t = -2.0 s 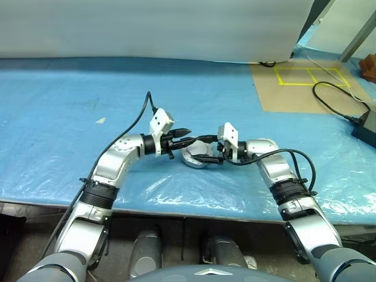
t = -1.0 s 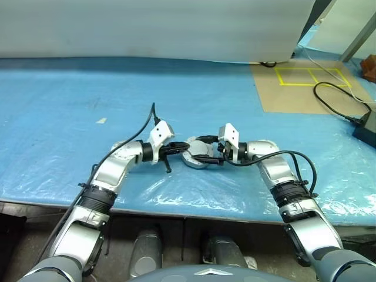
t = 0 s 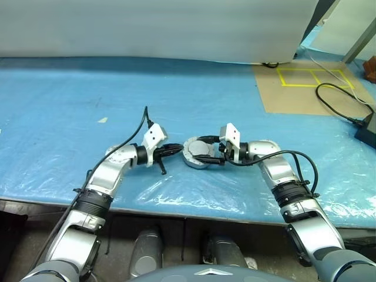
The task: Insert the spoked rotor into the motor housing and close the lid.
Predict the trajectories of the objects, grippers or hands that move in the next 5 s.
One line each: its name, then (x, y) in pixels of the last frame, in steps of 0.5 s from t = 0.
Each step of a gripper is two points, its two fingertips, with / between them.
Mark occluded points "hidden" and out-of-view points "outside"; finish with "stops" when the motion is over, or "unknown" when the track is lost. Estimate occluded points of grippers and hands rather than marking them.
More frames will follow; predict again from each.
left gripper: (184, 147)/(183, 146) (189, 149)/(187, 147) (189, 149)/(188, 147) (189, 149)/(188, 147) (190, 149)/(188, 148) (189, 150)/(188, 148) (188, 150)/(187, 148) (187, 150)/(186, 149) (184, 144)/(183, 143) (167, 120)/(165, 119) (165, 122)/(163, 122)
right gripper: (193, 156)/(197, 139) (193, 156)/(197, 139) (203, 151)/(208, 137) (216, 144)/(221, 136) (225, 143)/(228, 144) (213, 147)/(216, 149) (205, 149)/(207, 153) (212, 148)/(214, 152) (211, 147)/(213, 151) (209, 145)/(211, 150) (207, 142)/(209, 148)

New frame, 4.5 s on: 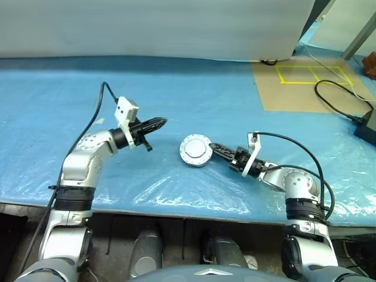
round grey motor lid: (196, 149) (194, 147) (192, 144) (187, 124) (186, 109) (182, 102) (181, 105) (181, 106) (182, 105) (186, 103) (178, 100)
round grey motor housing: (196, 152) (194, 150) (193, 148) (187, 129) (186, 113) (182, 106) (181, 109) (181, 110) (182, 108) (186, 106) (178, 103)
left gripper: (167, 120)/(165, 119) (165, 122)/(163, 122) (163, 124)/(161, 125) (153, 119)/(151, 123) (159, 106)/(157, 113) (164, 106)/(163, 116) (170, 103)/(168, 114) (178, 103)/(175, 114) (185, 102)/(181, 113) (186, 99)/(183, 110) (178, 96)/(175, 107)
right gripper: (209, 145)/(211, 150) (207, 142)/(209, 148) (206, 139)/(206, 147) (202, 121)/(201, 130) (203, 106)/(200, 115) (199, 98)/(197, 109) (198, 101)/(196, 112) (198, 102)/(196, 113) (199, 102)/(197, 112) (202, 102)/(200, 111) (203, 100)/(201, 110)

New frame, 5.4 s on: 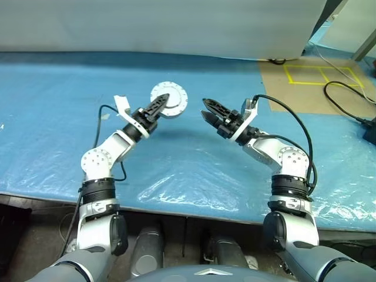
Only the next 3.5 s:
round grey motor lid: (169, 99) (126, 97) (87, 116) (83, 119) (81, 119) (77, 121) stops
round grey motor housing: (169, 101) (127, 100) (89, 119) (84, 121) (83, 122) (79, 125) stops
left gripper: (169, 94)/(166, 105) (126, 93)/(126, 104) (91, 112)/(92, 120) (85, 111)/(84, 118) (73, 108)/(71, 110) (155, 131)/(140, 122) (173, 147)/(159, 136) (172, 143)/(157, 132)
right gripper: (202, 99)/(200, 110) (198, 102)/(197, 113) (190, 106)/(190, 117) (190, 111)/(191, 120) (193, 113)/(195, 121) (202, 126)/(206, 126) (196, 139)/(205, 135) (199, 134)/(207, 130)

